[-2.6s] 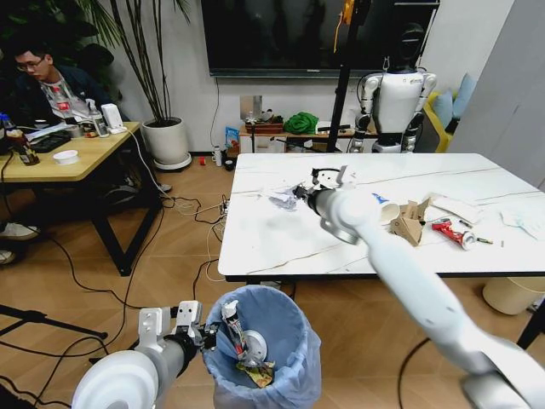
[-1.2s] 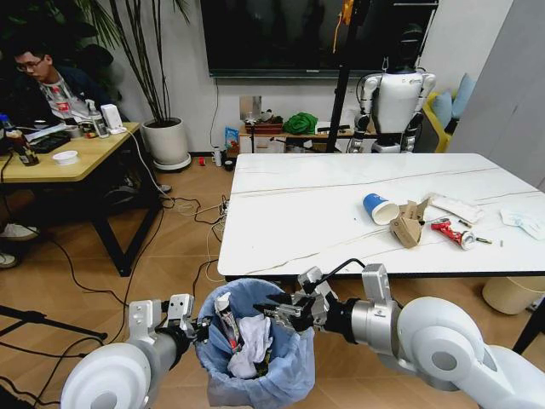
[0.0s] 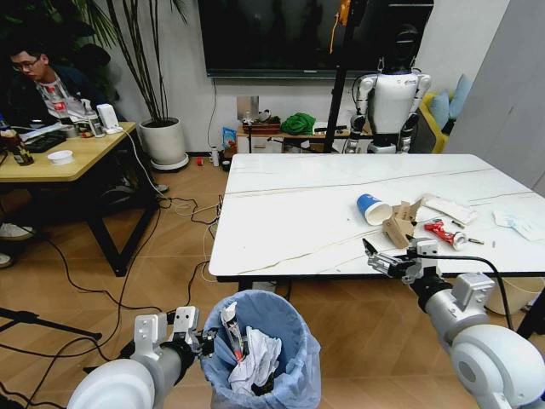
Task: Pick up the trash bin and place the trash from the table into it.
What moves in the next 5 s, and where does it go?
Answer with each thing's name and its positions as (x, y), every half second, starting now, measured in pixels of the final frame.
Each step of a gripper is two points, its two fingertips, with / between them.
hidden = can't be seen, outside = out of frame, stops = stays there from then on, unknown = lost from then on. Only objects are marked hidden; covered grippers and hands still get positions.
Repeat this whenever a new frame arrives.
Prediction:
trash bin with blue liner: (261, 354) (259, 356) (261, 359) (259, 359) (257, 358) (255, 357) (254, 355) stops
crushed red soda can: (446, 234) (399, 234) (358, 234) (360, 234) (361, 233) (361, 233) (362, 230) (367, 219) (330, 215) (303, 276) (276, 337)
brown cardboard piece: (402, 223) (355, 223) (316, 223) stops
blue paper cup: (375, 210) (331, 210) (294, 209) (297, 208) stops
light blue face mask: (520, 225) (478, 226) (443, 225) stops
black and gold battery: (476, 241) (427, 242) (388, 241) (391, 241) hidden hidden hidden hidden hidden hidden (393, 241)
robot's left gripper: (215, 326)/(215, 326) (212, 329)/(212, 329) (212, 332)/(212, 332) (210, 334)/(210, 334) (209, 331)/(209, 331) (209, 330)/(209, 330) (208, 328)/(209, 328) (208, 326)/(208, 326) (205, 323)/(205, 323) (203, 319)/(203, 319) (208, 320)/(208, 320)
robot's right gripper: (401, 233)/(365, 237) (405, 236)/(369, 238) (403, 236)/(367, 238) (389, 227)/(359, 223) (386, 232)/(357, 228) (384, 237)/(358, 232) (376, 235)/(363, 232) (382, 226)/(368, 223) (349, 223)/(334, 223) (318, 287)/(302, 295) (310, 314)/(292, 328)

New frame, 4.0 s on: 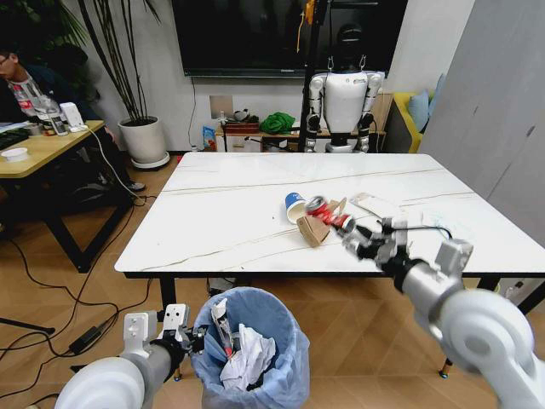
trash bin with blue liner: (250, 351) (252, 351) (253, 351) (256, 354) (259, 358) (260, 360) (260, 358) (260, 354) (261, 352) (262, 353) (265, 357)
crumpled white paper: (248, 357) (250, 356) (252, 356) (255, 360) (258, 367) (259, 369) (258, 366) (258, 362) (259, 360) (260, 361) (264, 363)
crushed red soda can: (330, 215) (303, 276) (276, 337) (263, 370) (260, 383) (261, 383) (261, 380) (261, 375) (262, 373) (263, 374) (265, 377)
brown cardboard piece: (320, 222) (320, 222) (320, 222) (320, 222) (320, 222) (320, 222) (320, 222) (321, 223) (324, 224) (335, 222) (306, 207)
robot's left gripper: (205, 323)/(205, 323) (203, 319)/(203, 319) (208, 320)/(208, 320) (207, 324)/(208, 324) (214, 330)/(214, 330) (216, 331)/(216, 331) (216, 329)/(216, 329) (216, 324)/(216, 324) (216, 322)/(216, 322) (216, 323)/(216, 323) (221, 327)/(221, 327)
robot's right gripper: (349, 223)/(334, 223) (318, 287)/(302, 295) (310, 314)/(292, 328) (325, 269)/(293, 287) (374, 208)/(345, 203) (366, 212)/(339, 202) (361, 198)/(335, 189) (351, 204)/(331, 198) (344, 203)/(339, 202) (348, 194)/(348, 194) (321, 161)/(321, 161)

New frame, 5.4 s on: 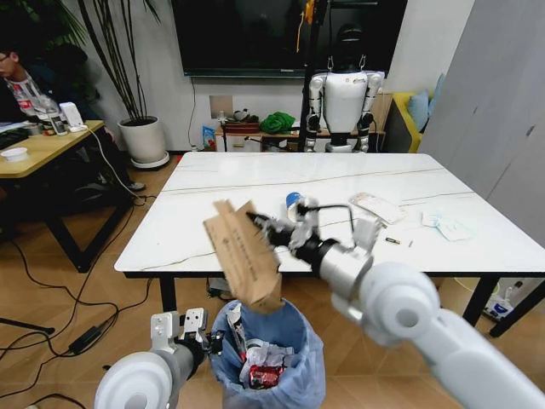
trash bin with blue liner: (267, 360) (269, 358) (268, 357) (265, 356) (265, 356) (268, 356) (273, 353) (273, 353) (267, 350) (260, 346) (254, 343)
crumpled white paper: (267, 363) (269, 362) (268, 363) (265, 364) (265, 365) (268, 366) (272, 364) (272, 364) (267, 360) (260, 354) (256, 351)
crushed red soda can: (267, 377) (268, 378) (266, 377) (262, 380) (262, 382) (266, 382) (269, 380) (269, 380) (263, 375) (256, 368) (251, 362)
brown cardboard piece: (244, 256) (238, 280) (252, 309) (251, 331) (246, 335) (249, 333) (251, 330) (251, 330) (246, 326) (238, 321) (233, 317)
blue paper cup: (299, 208) (304, 207) (301, 208) (302, 208) (300, 208) (301, 207) (299, 208) (298, 207) (291, 210) (282, 215) (274, 236)
robot's left gripper: (222, 329)/(222, 329) (224, 328)/(224, 328) (221, 326)/(221, 326) (217, 328)/(217, 328) (218, 331)/(218, 331) (221, 328)/(221, 328) (225, 327)/(225, 327) (225, 328)/(225, 328) (224, 327)/(224, 327) (217, 324)/(217, 324) (205, 318)/(205, 318)
robot's right gripper: (248, 212)/(248, 212) (239, 239)/(239, 240) (250, 251)/(245, 253) (282, 220)/(260, 225) (327, 198)/(301, 193) (332, 208)/(307, 210) (326, 203)/(304, 203) (311, 199)/(301, 199) (308, 196)/(308, 196) (311, 189)/(311, 189) (294, 237)/(294, 237)

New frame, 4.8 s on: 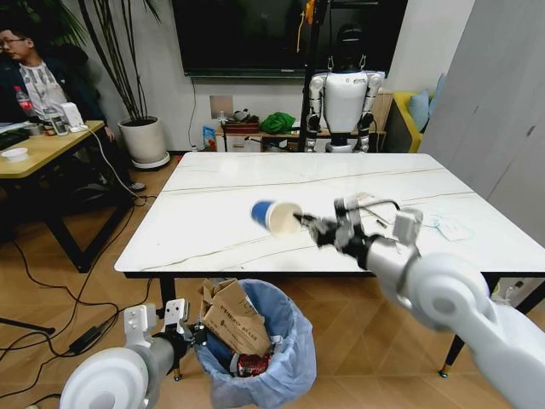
trash bin with blue liner: (255, 343) (252, 342) (252, 339) (255, 341) (258, 347) (258, 351) (258, 351) (259, 352) (261, 353) (265, 354) (268, 356)
brown cardboard piece: (234, 318) (231, 315) (230, 312) (232, 316) (235, 323) (235, 327) (236, 327) (237, 328) (239, 329) (242, 330) (246, 330)
blue paper cup: (277, 217) (270, 264) (265, 305) (262, 337) (261, 347) (261, 352) (262, 353) (263, 353) (265, 355) (268, 357) (272, 358)
light blue face mask: (447, 225) (447, 225) (447, 225) (447, 225) (447, 225) (437, 225) (413, 225) (389, 225) (371, 225) (367, 225) (363, 225)
black and gold battery: hidden (393, 241) (393, 241) (393, 241) (393, 241) hidden (357, 241) (332, 241) (313, 241) (308, 241) (303, 241)
robot's left gripper: (208, 319)/(209, 319) (202, 316)/(202, 316) (204, 313)/(204, 313) (207, 314)/(207, 314) (209, 323)/(210, 323) (210, 327)/(210, 327) (210, 328)/(211, 328) (211, 328)/(211, 328) (210, 329)/(210, 329) (211, 329)/(211, 329) (221, 330)/(221, 330)
robot's right gripper: (295, 212)/(294, 212) (289, 265)/(289, 265) (287, 279)/(287, 279) (289, 279)/(275, 292) (342, 206)/(312, 211) (398, 215)/(364, 216) (400, 218)/(366, 220) (396, 219)/(363, 221) (390, 216)/(358, 217) (377, 212)/(349, 210) (383, 217)/(356, 214)

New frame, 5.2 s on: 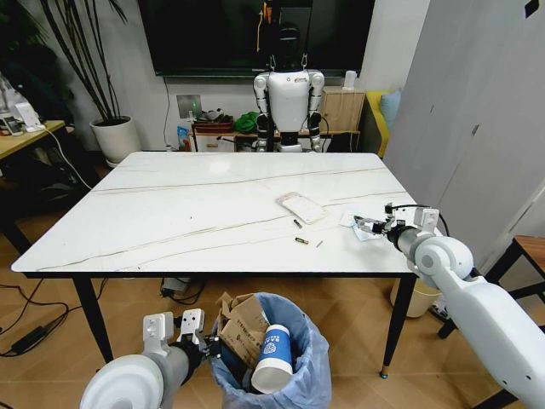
trash bin with blue liner: (270, 356) (271, 356) (273, 356) (273, 355) (269, 353) (263, 349) (259, 347) (258, 346) (258, 346) (260, 347) (263, 351)
brown cardboard piece: (247, 331) (248, 330) (250, 330) (250, 329) (246, 327) (239, 324) (235, 322) (233, 321) (233, 321) (235, 323) (239, 325)
blue paper cup: (273, 359) (275, 359) (276, 359) (276, 358) (273, 355) (266, 351) (262, 347) (260, 347) (262, 347) (264, 350) (268, 356)
light blue face mask: (361, 225) (361, 223) (362, 222) (362, 219) (351, 210) (317, 212) (285, 248) (266, 281) (258, 313) (261, 324) (266, 330)
robot's left gripper: (222, 331)/(223, 331) (225, 332)/(225, 332) (226, 329)/(226, 329) (225, 328)/(225, 328) (224, 326)/(225, 326) (215, 323)/(215, 323) (211, 321)/(211, 321) (210, 321)/(210, 321) (210, 321)/(210, 321) (211, 322)/(211, 322) (216, 325)/(216, 325)
robot's right gripper: (383, 216)/(356, 214) (378, 219)/(354, 218) (373, 222)/(357, 221) (366, 222)/(363, 222) (365, 205)/(365, 205) (325, 216)/(325, 216) (298, 254)/(298, 254) (279, 283)/(279, 283) (276, 298)/(268, 306) (288, 272)/(265, 292) (325, 229)/(298, 239)

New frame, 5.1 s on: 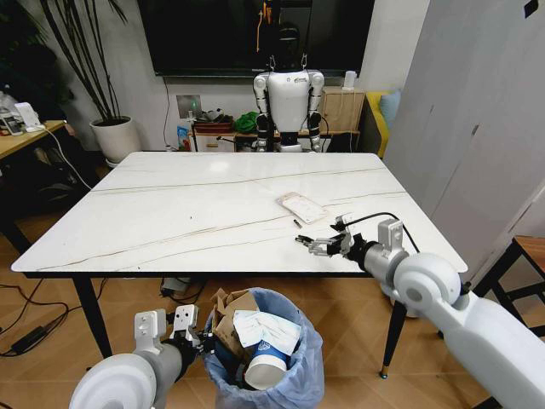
blue paper cup: (268, 357) (270, 358) (271, 358) (273, 358) (273, 357) (272, 356) (269, 353) (267, 350) (264, 347) stops
black and gold battery: (301, 241) (301, 241) (301, 241) (301, 241) (301, 241) (302, 239) (292, 247) (278, 257) (265, 268) (255, 295) (248, 320)
robot's right gripper: (326, 225)/(299, 235) (318, 225)/(297, 233) (318, 230)/(298, 238) (314, 234)/(297, 241) (312, 236)/(301, 240) (306, 238)/(305, 239) (304, 228)/(304, 228) (292, 230)/(292, 230) (272, 261)/(272, 261) (264, 291)/(262, 293) (278, 255)/(261, 270)

